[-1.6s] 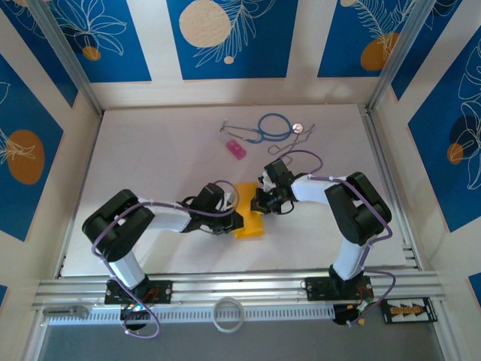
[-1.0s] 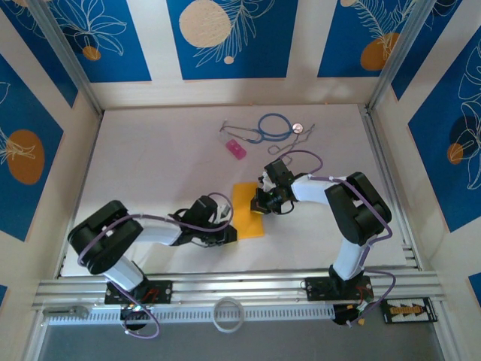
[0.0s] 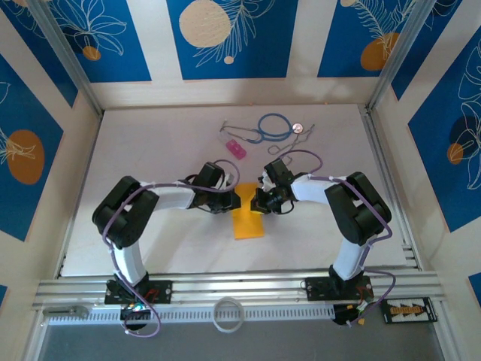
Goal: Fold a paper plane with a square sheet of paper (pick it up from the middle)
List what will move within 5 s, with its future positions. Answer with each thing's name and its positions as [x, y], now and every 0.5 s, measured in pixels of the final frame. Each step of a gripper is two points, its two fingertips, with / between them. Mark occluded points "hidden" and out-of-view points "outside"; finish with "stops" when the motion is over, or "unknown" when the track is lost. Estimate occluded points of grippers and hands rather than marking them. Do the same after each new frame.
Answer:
robot's left gripper: [239, 207]/[240, 206] [238, 207]/[240, 206] [237, 201]/[239, 201] [236, 195]/[238, 195] [234, 194]/[235, 194] [228, 187]/[230, 186] [231, 180]/[233, 179] [237, 195]/[239, 194] [230, 187]/[232, 186] [230, 180]/[232, 179] [244, 214]/[247, 214]

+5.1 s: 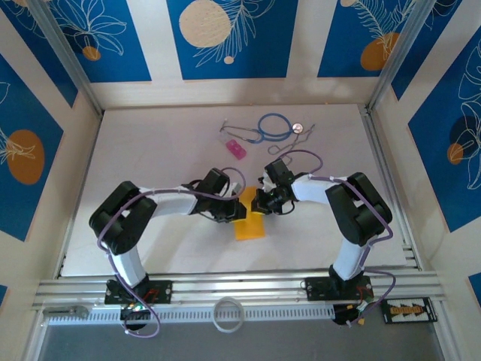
robot's left gripper: [244, 218]/[246, 218] [237, 229]/[239, 229] [244, 234]/[247, 233] [238, 244]/[241, 244] [232, 221]/[235, 221] [240, 193]/[242, 192] [238, 193]/[240, 192] stops
robot's right gripper: [254, 211]/[254, 211] [254, 212]/[255, 212] [254, 212]/[255, 212] [254, 212]/[255, 212] [252, 210]/[253, 210] [270, 209]/[277, 214] [264, 220]/[271, 225] [261, 230]/[269, 234] [262, 235]/[270, 239] [260, 234]/[266, 238] [258, 231]/[263, 234]

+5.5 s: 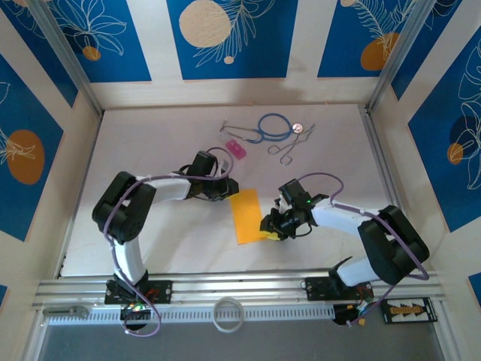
robot's right gripper: [262, 232]/[268, 235] [262, 233]/[269, 237] [260, 233]/[269, 239] [260, 233]/[268, 239] [258, 232]/[266, 238] [258, 228]/[265, 233] [260, 229]/[266, 233] [261, 232]/[267, 236] [257, 228]/[263, 232] [252, 218]/[260, 222] [250, 218]/[257, 222]

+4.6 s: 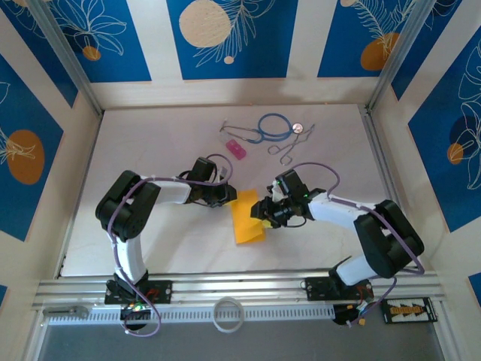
robot's left gripper: [235, 200]/[238, 199] [235, 200]/[238, 199] [235, 200]/[238, 199] [236, 200]/[238, 199] [236, 200]/[238, 199] [234, 194]/[241, 192] [242, 215]/[249, 221] [250, 224]/[257, 237] [250, 221]/[253, 226] [252, 223]/[252, 223] [252, 220]/[252, 220]
robot's right gripper: [251, 217]/[259, 222] [250, 218]/[258, 223] [252, 218]/[259, 223] [253, 216]/[259, 221] [251, 212]/[256, 215] [254, 211]/[254, 212] [253, 207]/[253, 207] [253, 207]/[253, 207] [253, 208]/[253, 208] [256, 205]/[258, 208] [275, 204]/[278, 207]

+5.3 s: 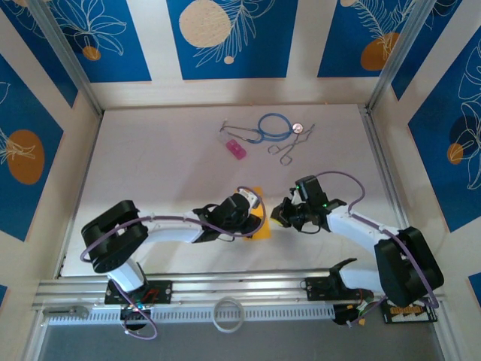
robot's right gripper: [272, 217]/[272, 218] [267, 228]/[267, 228] [268, 229]/[268, 229] [268, 229]/[268, 229] [268, 228]/[268, 229] [268, 228]/[268, 228] [264, 213]/[266, 214] [263, 212]/[269, 218] [261, 213]/[266, 218] [262, 216]/[263, 217] [263, 217]/[263, 217]

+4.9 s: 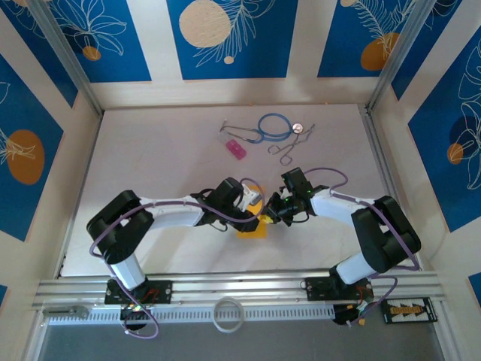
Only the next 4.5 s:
robot's left gripper: [254, 223]/[257, 225] [255, 223]/[257, 224] [257, 223]/[257, 223] [263, 217]/[263, 217] [263, 217]/[263, 217] [257, 217]/[257, 217] [250, 218]/[250, 218] [249, 214]/[249, 214] stops
robot's right gripper: [263, 216]/[263, 217] [263, 218]/[264, 218] [263, 214]/[268, 218] [274, 221]/[274, 221] [268, 223]/[269, 223] stops

